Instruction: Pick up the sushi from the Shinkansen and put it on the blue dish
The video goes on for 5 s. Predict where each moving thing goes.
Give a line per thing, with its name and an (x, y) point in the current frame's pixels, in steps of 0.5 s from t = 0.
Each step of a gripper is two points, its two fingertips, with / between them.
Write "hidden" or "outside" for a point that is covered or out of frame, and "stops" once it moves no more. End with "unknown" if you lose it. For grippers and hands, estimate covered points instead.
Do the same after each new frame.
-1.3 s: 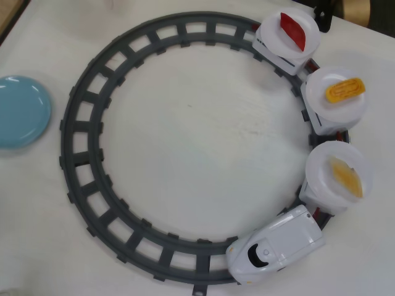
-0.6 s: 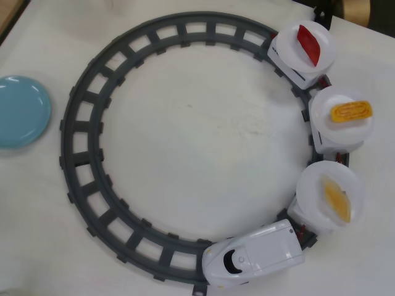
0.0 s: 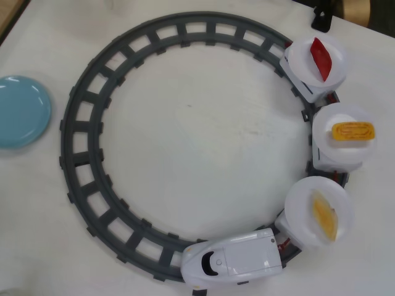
yellow egg sushi: (353, 131) (350, 148) (348, 164) (344, 181) (337, 196) (328, 210) (316, 224) (302, 236) (287, 246) (269, 255) (251, 261)
red tuna sushi: (321, 59) (328, 72) (335, 86) (342, 99) (345, 115) (347, 130) (346, 146) (343, 162) (338, 178) (331, 193) (323, 206)
pale yellow nigiri sushi: (325, 216) (311, 227) (296, 238) (282, 249) (264, 257) (246, 263) (226, 266) (206, 265) (186, 264) (167, 259) hidden
white toy Shinkansen locomotive: (231, 260) (213, 259) (195, 259) (177, 258) (161, 253) (145, 246) (131, 237) (119, 226) (107, 215) (96, 200) (88, 186)
train car with white plate: (317, 213) (304, 223) (292, 234) (278, 244) (262, 251) (245, 256) (227, 260) (209, 260) (190, 259) (172, 256) (155, 249)
train car with white plate: (344, 136) (341, 151) (338, 167) (334, 182) (328, 197) (319, 210) (307, 222) (294, 233) (280, 242) (265, 250) (248, 255)
train car with white plate: (315, 67) (322, 79) (329, 92) (336, 105) (341, 119) (343, 133) (343, 149) (340, 165) (335, 180) (329, 195) (320, 208)
white robot gripper: outside outside outside outside outside outside outside outside (64, 101)/(68, 136) (168, 179)/(156, 214) (202, 236)/(189, 277)

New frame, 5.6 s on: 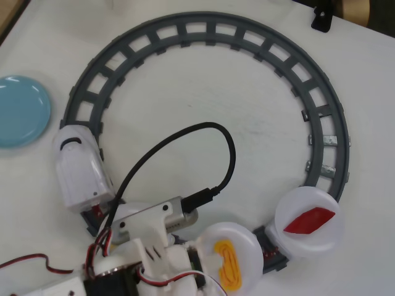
yellow egg sushi: (228, 265) (208, 266) hidden (178, 255) (178, 250) (158, 195) (70, 131) hidden hidden (1, 104) (2, 97)
red tuna sushi: (309, 221) (296, 232) (282, 242) (266, 249) (259, 252) (243, 256) (225, 259) (206, 260) (186, 258) (168, 253) (150, 246)
pale yellow nigiri sushi: hidden (110, 230) (99, 218) (86, 202) (81, 196) hidden (70, 162) (67, 149) (65, 133) (66, 116) (69, 100)
white toy Shinkansen locomotive: (82, 168) (78, 154) (76, 137) (75, 123) (76, 117) (79, 105) (84, 93) (91, 80) (98, 69) (108, 58) (119, 48)
train car with white plate: (135, 239) (119, 229) (106, 218) (95, 205) (91, 199) (84, 186) (78, 172) (73, 157) (71, 141) (71, 124) (74, 109)
train car with white plate: (226, 260) (207, 260) (189, 259) (173, 256) (166, 253) (151, 247) (135, 239) (120, 229) (107, 217) (96, 204) (86, 189)
train car with white plate: (307, 223) (294, 234) (281, 243) (266, 250) (259, 253) (243, 257) (225, 260) (207, 261) (188, 259) (170, 255) (153, 249)
white robot gripper: (222, 260)/(208, 294) (210, 253)/(204, 284) (194, 248)/(186, 275) (180, 243)/(167, 257) (179, 237)/(166, 252) (154, 181)/(142, 197) (58, 120)/(55, 141) outside outside outside outside

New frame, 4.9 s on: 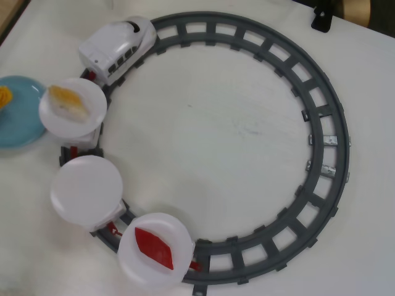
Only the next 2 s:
red tuna sushi: (154, 248) (136, 239) (123, 227) (110, 215) (96, 203)
pale yellow nigiri sushi: (68, 103) (73, 87) (81, 73) (88, 60) (96, 46)
white toy Shinkansen locomotive: (117, 50) (128, 41) (142, 35) (156, 29) (170, 22)
train car with white plate: (73, 112) (77, 97) (85, 85) (93, 72) (101, 60)
train car with white plate: (88, 192) (80, 177) (77, 161) (74, 145) (72, 129)
train car with white plate: (156, 250) (139, 242) (126, 231) (112, 220) (99, 208)

